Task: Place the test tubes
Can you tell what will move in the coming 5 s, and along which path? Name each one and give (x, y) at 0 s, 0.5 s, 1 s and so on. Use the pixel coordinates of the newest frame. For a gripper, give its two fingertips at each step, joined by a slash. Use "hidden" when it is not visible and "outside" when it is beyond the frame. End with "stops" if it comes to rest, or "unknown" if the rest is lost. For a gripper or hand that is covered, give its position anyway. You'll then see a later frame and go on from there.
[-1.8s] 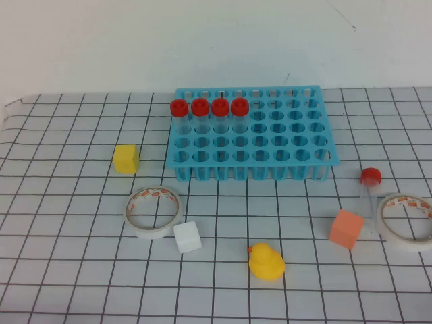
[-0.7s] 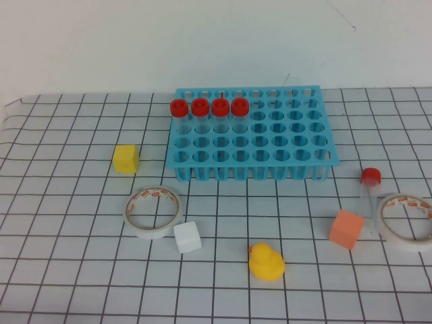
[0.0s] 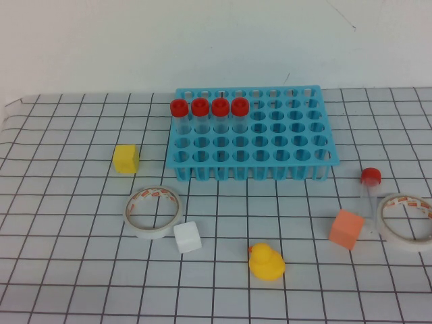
clear test tube with red cap: (369, 200) (369, 200) (369, 200) (369, 200) (369, 200) (367, 195) (365, 190) (371, 157) (403, 54) (250, 126) (143, 178)
white tape roll: (408, 222) (408, 222) (408, 222) (408, 222) (408, 222) (413, 221) (419, 219) (423, 219) stops
left gripper: outside outside outside outside outside outside outside outside (0, 300)/(7, 312) (0, 206)/(36, 234) (15, 175)/(68, 216)
right gripper: outside outside outside outside (369, 192)/(386, 168) (361, 189)/(371, 167) (353, 185)/(356, 165) (356, 158)/(354, 139) (390, 68)/(385, 51) (234, 132)/(250, 111) (124, 187)/(147, 158)

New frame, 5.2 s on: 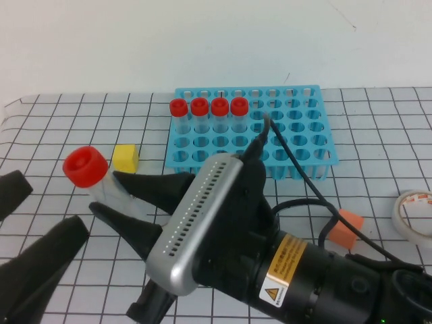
clear test tube with red cap: (112, 193) (78, 233) (72, 241) (99, 204) (177, 121) (234, 100) (263, 99) (262, 102) (261, 109) (259, 117) (259, 122)
left gripper: (26, 180)/(82, 225) (27, 181)/(80, 223) (35, 186)/(70, 215) (70, 148)/(102, 170) (174, 69)/(198, 92) (239, 56)/(258, 74) (272, 59)/(288, 73) (268, 61)/(285, 76) (269, 69)/(285, 82) (267, 80)/(283, 91) (257, 7)/(282, 20)
right gripper: (92, 207)/(115, 174) (70, 253)/(76, 207) (51, 260)/(67, 220) (117, 265)/(145, 195) (291, 300)/(295, 277) (361, 294)/(363, 282) (389, 285)/(393, 274) (396, 285)/(401, 275) (398, 285)/(402, 275) (398, 283)/(402, 273) (394, 274)/(398, 265)

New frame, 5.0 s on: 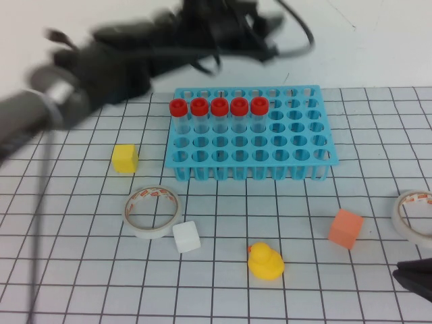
left gripper: (257, 7)/(282, 20) outside outside (0, 199)/(1, 223) (0, 246)/(16, 261) outside outside outside outside outside outside

